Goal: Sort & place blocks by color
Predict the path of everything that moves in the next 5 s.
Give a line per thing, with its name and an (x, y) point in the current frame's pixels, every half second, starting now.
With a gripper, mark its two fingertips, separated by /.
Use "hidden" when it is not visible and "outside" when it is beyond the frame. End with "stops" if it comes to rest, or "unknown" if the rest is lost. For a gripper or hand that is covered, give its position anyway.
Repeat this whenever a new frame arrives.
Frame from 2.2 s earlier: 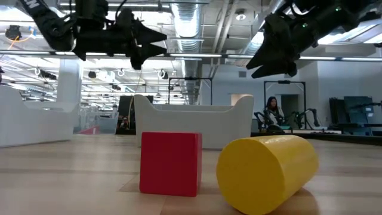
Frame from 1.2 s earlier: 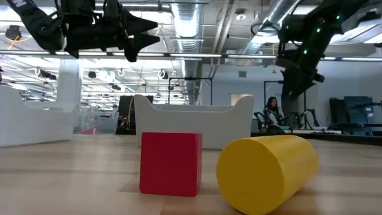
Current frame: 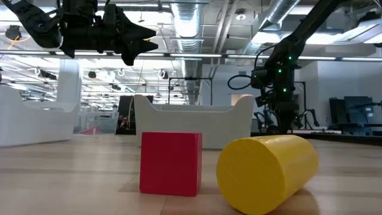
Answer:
flat red block: hidden hidden hidden (290, 134) (260, 102) (222, 36) (201, 14) (176, 22) (175, 31) (166, 46) (126, 79)
robot's left gripper: (158, 45)/(156, 34) (158, 45)/(156, 34) (158, 45)/(155, 33) (158, 44)/(156, 32) (159, 40)/(155, 27) (163, 22)/(154, 5) (176, 33)/(173, 17) (188, 38)/(186, 21) (187, 40)/(185, 33) (175, 59)/(175, 55) (117, 94)/(120, 93)
robot's right gripper: (286, 139)/(284, 137) (286, 126)/(284, 125) (295, 144)/(290, 143) (293, 142)/(292, 142) (251, 101)/(251, 104) (222, 9)/(221, 17) (200, 6)/(202, 14) (176, 12)/(178, 20) (176, 13)/(178, 22) (179, 6)/(184, 26) outside/(232, 17)

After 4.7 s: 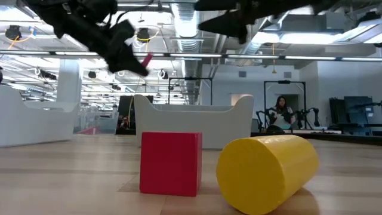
flat red block: (144, 64) (110, 92) (90, 109) (87, 126) (87, 131) stops
robot's left gripper: (146, 75)/(147, 73) (106, 102)/(109, 101) (87, 114)/(91, 114) (94, 106)/(105, 106) (135, 55)/(140, 44) (147, 47)/(149, 34) (153, 45)/(154, 32) (157, 54)/(159, 41) (158, 53)/(160, 40) (158, 53)/(160, 41) (160, 46)/(160, 33)
robot's right gripper: (196, 6)/(200, 27) outside outside outside outside outside/(250, 10) outside outside/(242, 22) (235, 31)/(238, 48) (228, 50)/(233, 64) (227, 45)/(232, 60)

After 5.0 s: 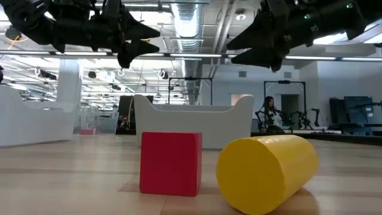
robot's left gripper: (160, 48)/(160, 35) (163, 51)/(164, 39) (148, 36)/(142, 20) (32, 31)/outside outside outside outside outside (161, 25)/(156, 21) (201, 88)/(198, 87) (200, 101)/(199, 97)
robot's right gripper: (227, 47)/(232, 61) (227, 40)/(231, 56) (232, 32)/(234, 49) (235, 20)/(236, 40) outside/(244, 19) outside/(244, 21) outside/(245, 20) outside/(246, 19) outside/(245, 16) outside/(245, 9) outside/(245, 6)

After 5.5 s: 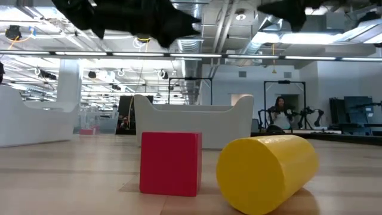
robot's left gripper: (201, 32)/(201, 22) outside (195, 8)/outside (194, 16)/outside (194, 16)/outside (194, 17)/outside (192, 29)/(194, 14) (192, 30)/(194, 14) (189, 23)/(192, 10) (188, 31)/(192, 18) (178, 25)/(182, 13)
robot's right gripper: outside/(258, 9) (274, 31)/(272, 46) (268, 75)/(268, 81) (262, 72)/(263, 80) (262, 72)/(264, 81) (258, 74)/(262, 85) (261, 72)/(262, 84) (283, 51)/(278, 68) (315, 50)/(306, 71) (312, 57)/(303, 75) (348, 78)/(339, 94)

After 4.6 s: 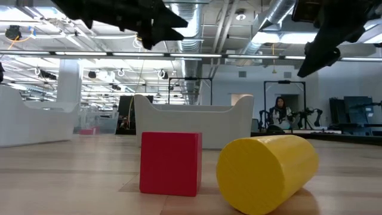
robot's left gripper: (183, 37)/(187, 26) (179, 23)/(182, 12) (179, 24)/(182, 12) (179, 22)/(182, 10) (179, 23)/(182, 11) (179, 22)/(182, 10) (179, 24)/(182, 12) (179, 25)/(182, 13) (179, 27)/(181, 15) (179, 22)/(181, 7) (179, 21)/(181, 6)
robot's right gripper: (308, 60)/(300, 77) outside outside outside outside outside outside outside outside outside outside/(381, 79)

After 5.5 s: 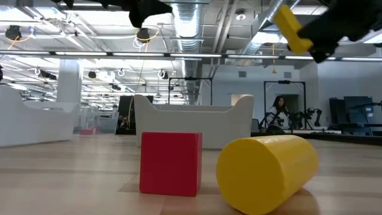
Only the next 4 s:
flat yellow block: (292, 30) (248, 41) (238, 44) (237, 15) (228, 12) (214, 17) (202, 25) (141, 44) (58, 74)
robot's left gripper: (172, 9)/outside (193, 24)/(193, 4) (220, 32)/(224, 7) (221, 28)/(223, 1) (220, 26)/outside (220, 32)/(224, 7) (221, 27)/(222, 22) (157, 54)/(158, 51) (50, 86)/(50, 84)
robot's right gripper: (299, 37)/(293, 45) (248, 46)/(248, 50) (237, 50)/(237, 55) (236, 22)/(234, 28) (233, 9)/(232, 17) (206, 23)/(206, 29) (207, 26)/(208, 33) (217, 10)/(216, 33) (226, 1)/(225, 23)

